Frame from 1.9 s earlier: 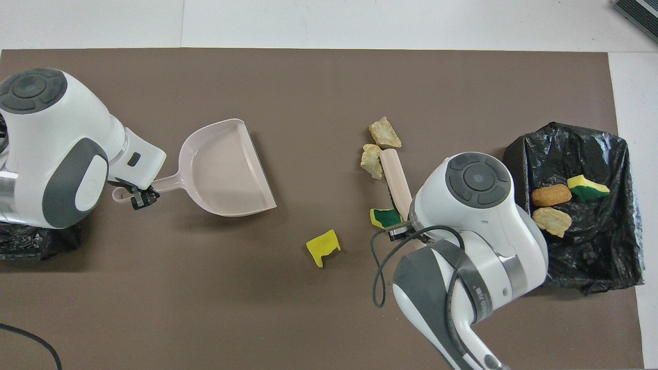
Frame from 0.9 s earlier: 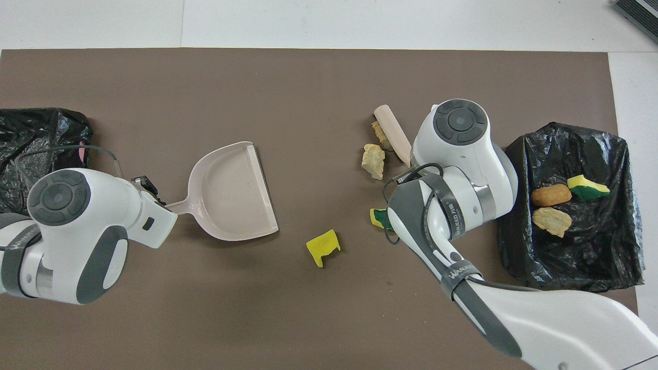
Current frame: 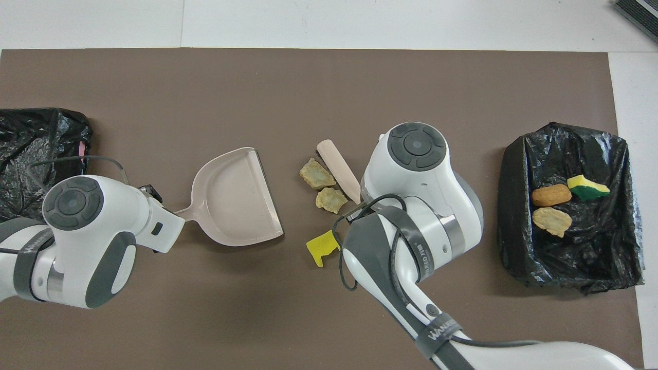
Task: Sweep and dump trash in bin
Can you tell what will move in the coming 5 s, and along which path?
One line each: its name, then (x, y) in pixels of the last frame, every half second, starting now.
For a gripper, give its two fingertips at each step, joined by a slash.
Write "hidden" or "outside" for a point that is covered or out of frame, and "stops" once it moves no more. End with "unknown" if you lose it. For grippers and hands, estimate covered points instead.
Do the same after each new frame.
pale pink dustpan: (225, 199) (244, 203) (256, 206) stops
beige hand brush: (358, 194) (390, 214) (413, 234) (395, 233) (346, 224) (308, 233) (325, 245) (354, 263) (358, 284) (341, 271) (336, 245)
oblong bread piece: (317, 174) (317, 174) (317, 174) (317, 174) (306, 165) (289, 163) (283, 170) (292, 174) (302, 185) stops
jagged bread piece: (331, 199) (332, 200) (332, 200) (332, 200) (305, 191) (271, 192) (258, 202) (255, 196) stops
green-topped sponge piece: hidden hidden (387, 220) (373, 217) (327, 211) (276, 224) (268, 233) stops
yellow sponge piece: (323, 247) (323, 247) (324, 247) (325, 247) (325, 247) hidden hidden (324, 247) (323, 246) (320, 241) (319, 230)
robot's left gripper: (169, 226)/(166, 214) (178, 228)/(175, 215) (205, 234)/(201, 221) (205, 234)/(201, 221) (205, 234)/(201, 222) (205, 234)/(201, 222) (205, 234)/(201, 222) (201, 225)/(198, 213) stops
robot's right gripper: (375, 209)/(366, 215) (413, 228)/(401, 228) (422, 261)/(411, 259) (403, 255)/(392, 253) (353, 235)/(343, 235) (308, 255)/(298, 258) (345, 262)/(334, 265) (364, 293)/(352, 293) (360, 313)/(349, 312) (335, 298)/(325, 294) (336, 267)/(326, 263)

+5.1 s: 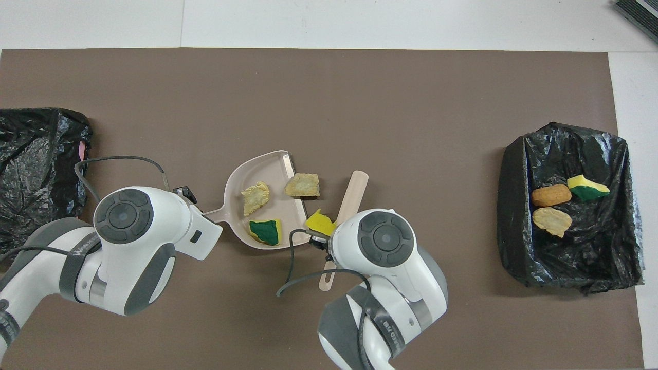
pale pink dustpan: (255, 202) (255, 202) (255, 202) (253, 202) (249, 201) (240, 195) (211, 179) (154, 164) (78, 161) (9, 162) (3, 180)
beige hand brush: (342, 230) (356, 209) (356, 221) (313, 237) (312, 241) (334, 240) (322, 271) (298, 299) stops
oblong bread piece: (302, 185) (302, 185) (301, 185) (273, 195) (266, 198) (259, 191) (230, 172) (173, 154) (93, 150) (18, 149) (0, 158)
jagged bread piece: (255, 196) (255, 196) (255, 196) (246, 196) (240, 195) (229, 189) (198, 176) (137, 164) hidden hidden hidden
green-topped sponge piece: (264, 230) (264, 230) (264, 230) (258, 225) (253, 224) (244, 219) (218, 204) (163, 190) (81, 192) (6, 196) hidden
yellow sponge piece: (320, 223) (320, 211) (320, 210) (280, 231) (271, 230) (267, 220) (242, 201) (190, 183) (106, 180) (24, 181) (2, 187)
robot's left gripper: (201, 226)/(198, 213) (201, 226)/(198, 213) (201, 226)/(198, 213) (200, 226)/(197, 213) (195, 225)/(191, 213) (189, 225)/(185, 213) (160, 214)/(154, 203) (95, 213)/(86, 202) outside outside outside
robot's right gripper: (343, 249)/(333, 245) (361, 231)/(350, 229) (370, 240)/(359, 242) (329, 251)/(319, 255) (320, 260)/(310, 263) (355, 256)/(343, 258) (331, 301)/(319, 302) (305, 323)/(293, 324) (303, 322)/(290, 322) (327, 306)/(283, 307) (396, 258)/(345, 269)

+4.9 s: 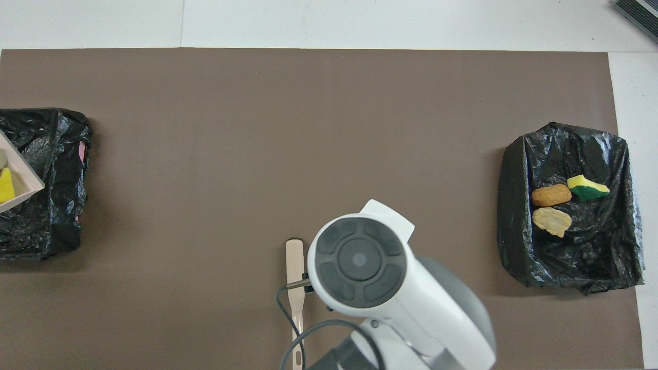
pale pink dustpan: (3, 180) hidden hidden hidden hidden hidden (2, 134) (28, 116) (106, 98) (212, 106) (291, 136)
oblong bread piece: (0, 158) hidden hidden (29, 180) (29, 180) (29, 180) (29, 180) (29, 180) (29, 180) hidden (29, 180)
yellow sponge piece: (2, 187) hidden hidden (2, 205) (1, 205) (1, 205) (1, 205) (1, 205) (1, 205) hidden (1, 205)
robot's left gripper: outside outside outside outside outside outside outside outside (57, 163)/(38, 157) (211, 170)/(194, 167) (298, 186)/(285, 186)
robot's right gripper: (383, 267)/(332, 277) (473, 207)/(420, 223) (556, 178)/(502, 192) (610, 167)/(552, 172) (616, 173)/(555, 168) (625, 183)/(563, 179) (621, 191)/(563, 184) stops

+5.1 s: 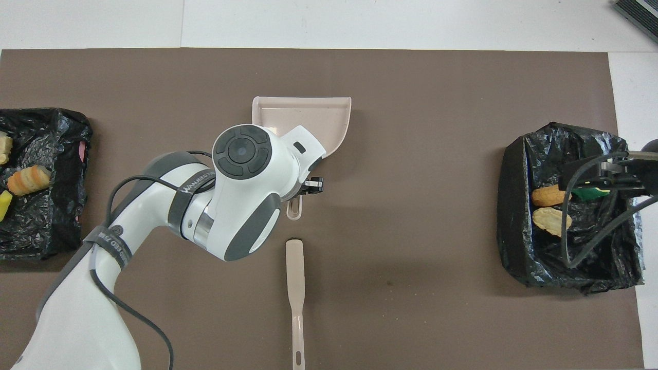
pale pink dustpan: (300, 140) (308, 152) (304, 158) stops
robot's left gripper: (302, 188)/(289, 188) (313, 199)/(300, 200) (317, 206)/(304, 207) (323, 195)/(287, 200) (291, 160)/(250, 170) (219, 151)/(172, 158) (168, 158)/(118, 163) (125, 162)/(70, 167) (76, 172)/(16, 178) (54, 183)/outside (45, 189)/outside

